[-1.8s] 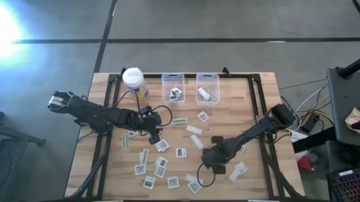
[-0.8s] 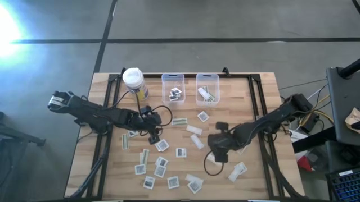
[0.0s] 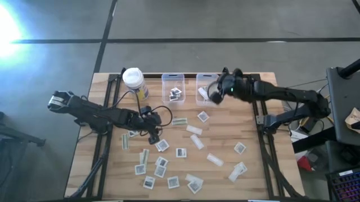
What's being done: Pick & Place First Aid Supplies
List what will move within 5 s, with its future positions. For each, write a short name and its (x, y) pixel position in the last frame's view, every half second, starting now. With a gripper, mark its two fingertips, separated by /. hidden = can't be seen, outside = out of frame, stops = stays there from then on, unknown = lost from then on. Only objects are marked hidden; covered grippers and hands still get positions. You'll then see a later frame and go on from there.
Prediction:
robot's left gripper: (160, 122)/(162, 128) (160, 122)/(162, 128) (160, 122)/(162, 128) (160, 122)/(162, 128) (160, 122)/(162, 128) (155, 125)/(157, 131) (149, 128)/(151, 135) (134, 127)/(139, 131) (135, 127)/(139, 131) (136, 125)/(141, 129) (135, 124)/(139, 128)
robot's right gripper: (216, 82)/(217, 81) (215, 80)/(216, 79) (208, 91)/(208, 90) (207, 94)/(208, 93) (207, 90)/(209, 88) (211, 90)/(214, 87) (213, 104)/(215, 101) (214, 110)/(216, 108) (212, 110)/(213, 107) (209, 107)/(210, 105) (209, 107)/(210, 105)

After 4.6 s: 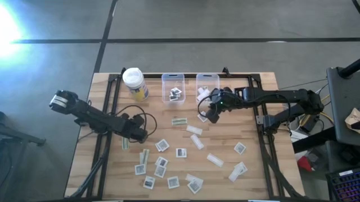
square wipe packet: hidden hidden hidden hidden hidden hidden (168, 86) hidden hidden (176, 90) (177, 89)
robot's left gripper: (137, 125)/(141, 129) (135, 124)/(139, 128) (134, 125)/(136, 127) (136, 126)/(136, 126) (147, 124)/(147, 124) (160, 110)/(160, 110) (169, 91)/(169, 91) (172, 89)/(172, 89) (173, 91)/(173, 91) (173, 91)/(174, 92) (170, 87)/(172, 92)
robot's right gripper: (209, 107)/(210, 105) (209, 107)/(210, 105) (208, 107)/(210, 105) (208, 107)/(209, 105) (208, 107)/(209, 106) (208, 115)/(208, 113) (208, 120)/(209, 118) (209, 121)/(210, 120) stops

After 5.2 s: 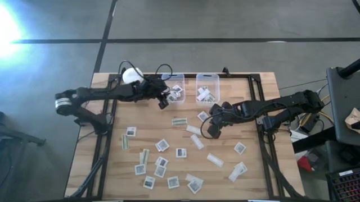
robot's left gripper: (166, 88)/(169, 93) (163, 106)/(165, 112) (156, 121)/(157, 128) stops
robot's right gripper: (210, 123)/(211, 121) (210, 129)/(211, 127) (215, 140)/(216, 139) (226, 148)/(227, 147) (234, 154)/(236, 152) (237, 151)/(241, 149) (237, 151)/(240, 149) (234, 151)/(235, 147) stops

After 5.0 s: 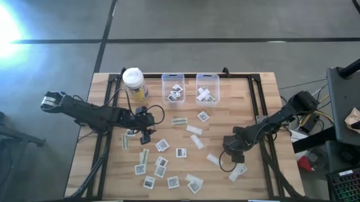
robot's right gripper: (234, 151)/(235, 146) (236, 150)/(236, 146) (237, 149)/(237, 147) (236, 149)/(236, 149) (238, 152)/(238, 151) (236, 150)/(238, 146) (238, 150)/(242, 146) (239, 151)/(243, 147) (241, 150)/(243, 147) (236, 151)/(237, 150) (228, 144)/(229, 143)

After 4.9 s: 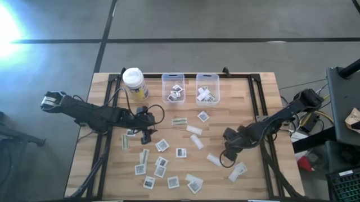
square wipe packet: hidden hidden hidden (196, 141) (194, 141) (192, 141) (191, 140) (189, 133) (175, 107) (168, 91) (172, 94)
robot's left gripper: (156, 124)/(157, 130) (163, 122)/(163, 128) (178, 126)/(178, 133) (187, 131)/(186, 138) (190, 135)/(188, 143) (191, 138)/(188, 145) (190, 141)/(189, 141) (189, 135)/(189, 135) (171, 104)/(171, 104) (167, 88)/(167, 88) (169, 90)/(169, 90)
robot's right gripper: (230, 146)/(230, 146) (214, 136)/(214, 135) (202, 136)/(202, 135) (198, 142)/(197, 141) (195, 145)/(195, 144) (194, 141)/(193, 140) (194, 141)/(194, 140) (196, 143)/(194, 137) (201, 144)/(200, 139) stops

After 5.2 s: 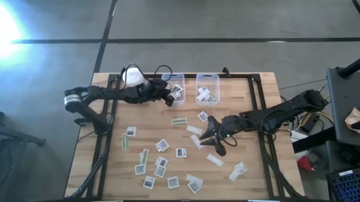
robot's left gripper: (170, 91)/(170, 91) (171, 91)/(171, 91) (169, 87)/(172, 90) (167, 95)/(169, 99) (166, 114)/(167, 119) (159, 120)/(160, 125) (153, 126)/(155, 131) stops
robot's right gripper: (200, 144)/(199, 140) (201, 147)/(200, 143) (204, 153)/(203, 149) (213, 151)/(214, 148) (211, 154)/(211, 151) (204, 153)/(205, 149) (201, 147)/(204, 142) (201, 150)/(203, 146) (200, 148)/(203, 145) stops

